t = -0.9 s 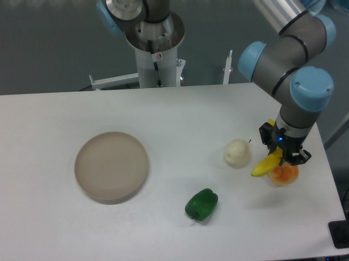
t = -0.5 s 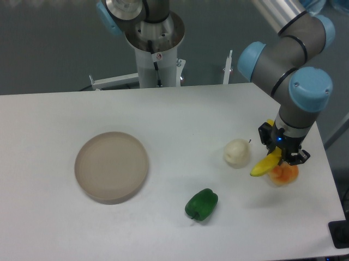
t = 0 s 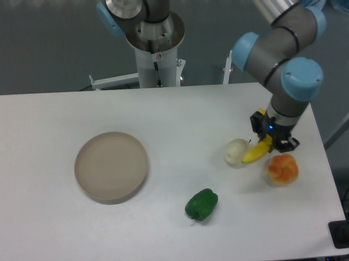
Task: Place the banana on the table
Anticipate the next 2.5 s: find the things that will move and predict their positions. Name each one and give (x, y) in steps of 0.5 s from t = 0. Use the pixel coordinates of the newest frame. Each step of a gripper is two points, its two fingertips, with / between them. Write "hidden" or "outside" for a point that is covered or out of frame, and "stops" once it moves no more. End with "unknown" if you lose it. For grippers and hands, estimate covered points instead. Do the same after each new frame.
yellow banana: (266, 138) (214, 116) (195, 127) (186, 134) stops
gripper: (271, 152)/(271, 152) (214, 124)/(214, 124) (186, 140)/(185, 138) (198, 148)/(178, 131) (208, 154)/(186, 137) (258, 161)/(231, 145)

